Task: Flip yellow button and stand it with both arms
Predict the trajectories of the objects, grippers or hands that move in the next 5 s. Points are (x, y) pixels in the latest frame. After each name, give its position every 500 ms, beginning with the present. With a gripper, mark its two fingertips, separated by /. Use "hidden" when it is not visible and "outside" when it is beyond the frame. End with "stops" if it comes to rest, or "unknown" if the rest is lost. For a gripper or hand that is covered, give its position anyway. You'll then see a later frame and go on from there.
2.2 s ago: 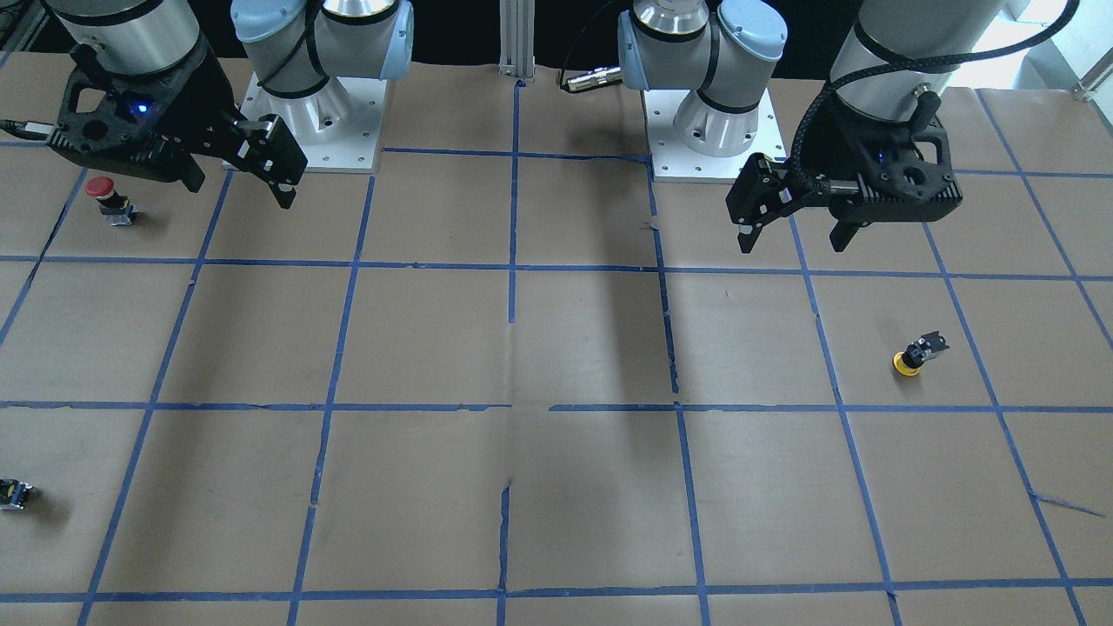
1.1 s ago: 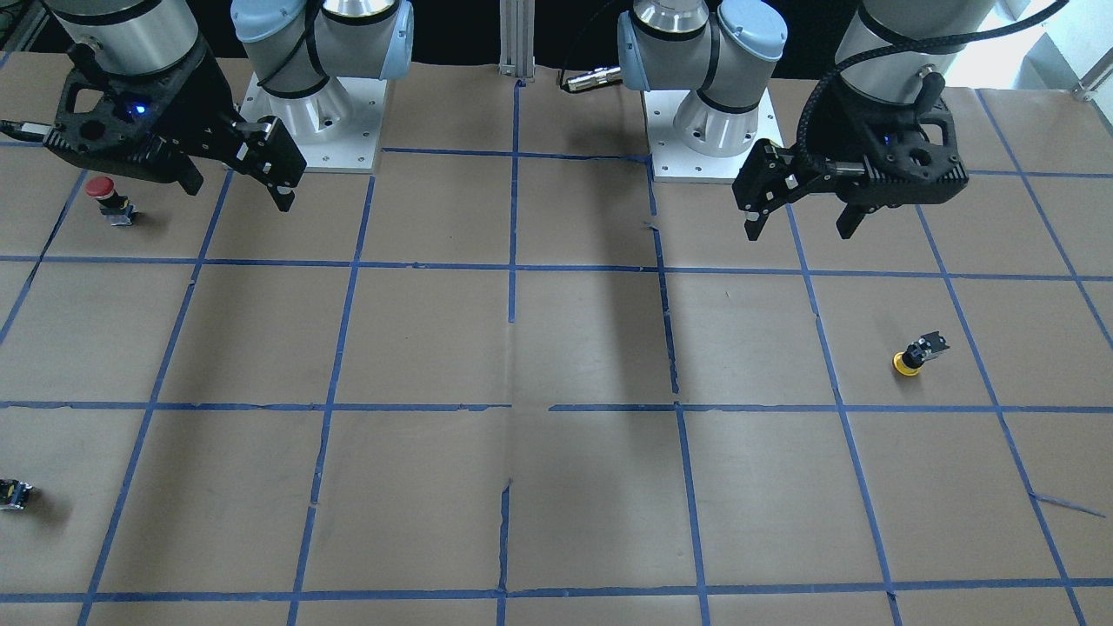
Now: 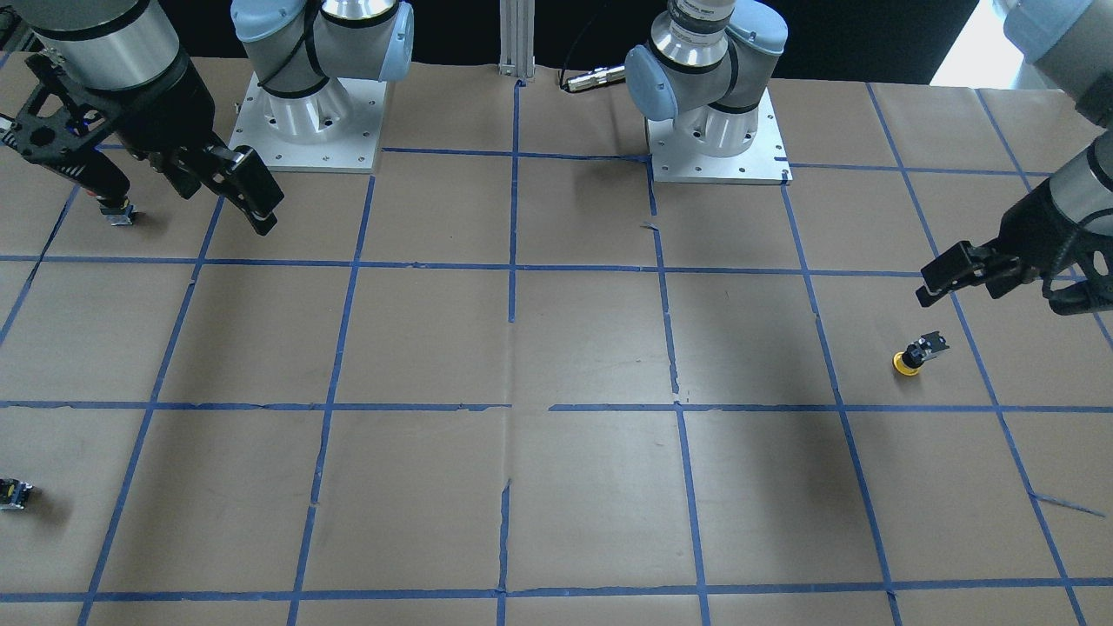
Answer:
yellow push button: (920, 353) (920, 353) (920, 353) (920, 353) (920, 353) (920, 353) (921, 353) (924, 352) (876, 348) (780, 342) (711, 277)
robot's left gripper: (984, 292)/(919, 300) (998, 323)/(941, 328) (964, 339)/(909, 340) (955, 348)/(900, 349) (952, 345)/(899, 352) (950, 344)/(900, 352) (939, 346)/(905, 351) (945, 349)/(922, 352) (918, 340)/(897, 341) (806, 344)/(789, 335) (684, 271)/(669, 252)
robot's right gripper: (266, 228)/(197, 195) (262, 236)/(200, 197) (304, 253)/(259, 209) (343, 269)/(323, 215) (341, 272)/(313, 223) (322, 269)/(270, 237) (309, 266)/(244, 243) (304, 261)/(245, 230) (334, 269)/(290, 231) (377, 276)/(350, 230) (412, 259)/(396, 208)

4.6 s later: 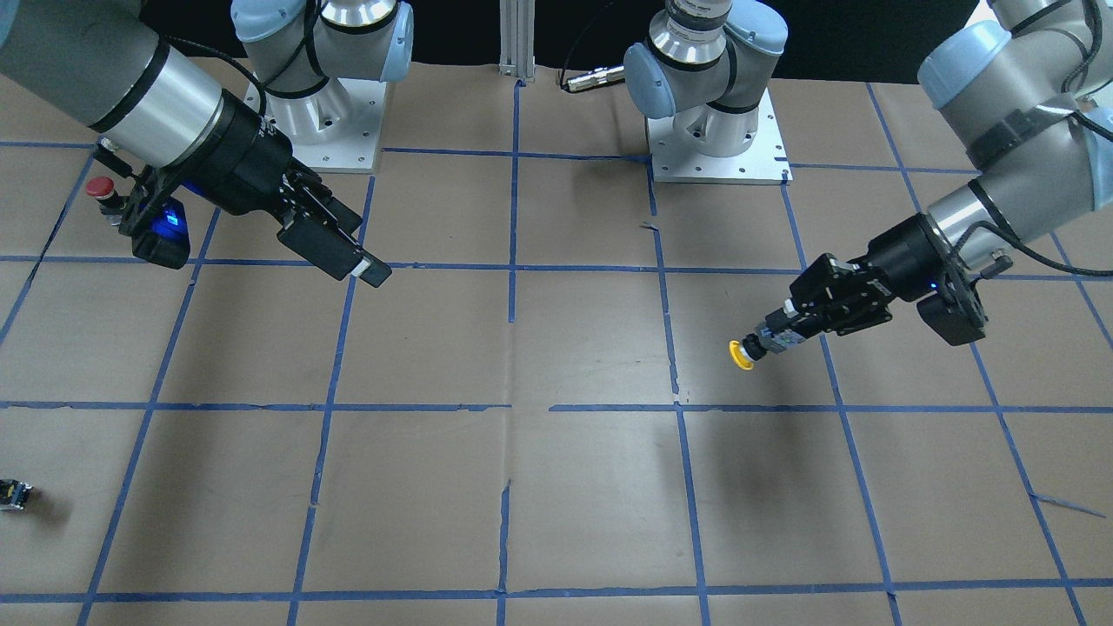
yellow push button: (765, 341) (701, 266) (637, 190) (604, 150) (601, 144) (599, 141) (598, 141) (597, 141) (596, 140) (596, 140) (571, 155)
robot's left gripper: (786, 338)/(769, 327) (669, 258)/(655, 237) (631, 193)/(626, 163) (620, 143)/(623, 107) (615, 147)/(618, 112) (615, 149)/(618, 115) (613, 153)/(616, 119) (613, 152)/(615, 118) (612, 151)/(614, 117) (611, 149)/(613, 115) (616, 161)/(622, 99)
robot's right gripper: (383, 275)/(357, 228) (418, 254)/(404, 203) (482, 204)/(468, 153) (541, 171)/(522, 125) (558, 137)/(539, 96) (564, 150)/(548, 106) (568, 162)/(554, 119) (568, 170)/(556, 129) (568, 172)/(556, 133) (572, 166)/(565, 143) (571, 167)/(565, 143)

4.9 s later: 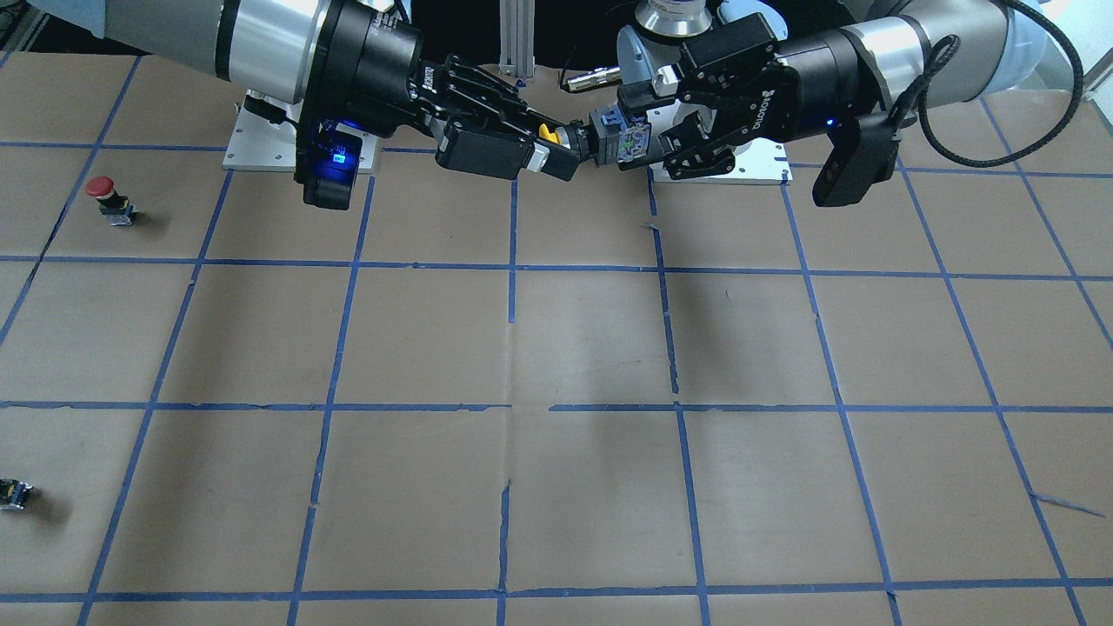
yellow push button: (596, 139) (510, 194) (423, 248) (334, 291) (234, 291) (135, 292) (93, 317) (59, 332) (48, 337) (61, 333) (64, 331)
robot's left gripper: (611, 154)/(615, 111) (622, 169)/(629, 92) (631, 198)/(623, 136) (663, 255)/(625, 224) (734, 313)/(670, 303) (811, 281)/(725, 278) (823, 254)/(736, 247) (822, 247)/(737, 241) (827, 244)/(742, 239) stops
robot's right gripper: (572, 166)/(566, 142) (550, 179)/(546, 155) (403, 255)/(411, 231) (314, 322)/(316, 303) (222, 333)/(208, 314) (110, 309)/(93, 284) (81, 332)/(70, 305) (31, 343)/(25, 316) (35, 346)/(31, 320) (48, 343)/(46, 316) (49, 342)/(47, 316)

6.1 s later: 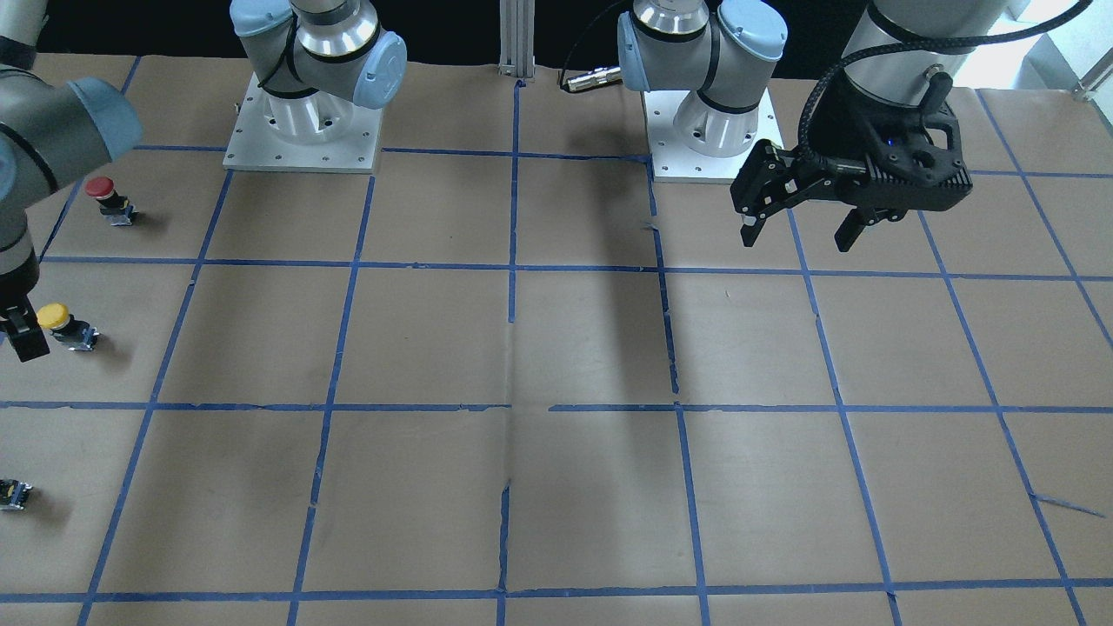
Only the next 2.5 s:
robot's right gripper: (29, 349)/outside (51, 331)/(2, 277) (184, 247)/(111, 215) (277, 183)/(192, 172) (298, 185)/(216, 175) (299, 186)/(216, 177)

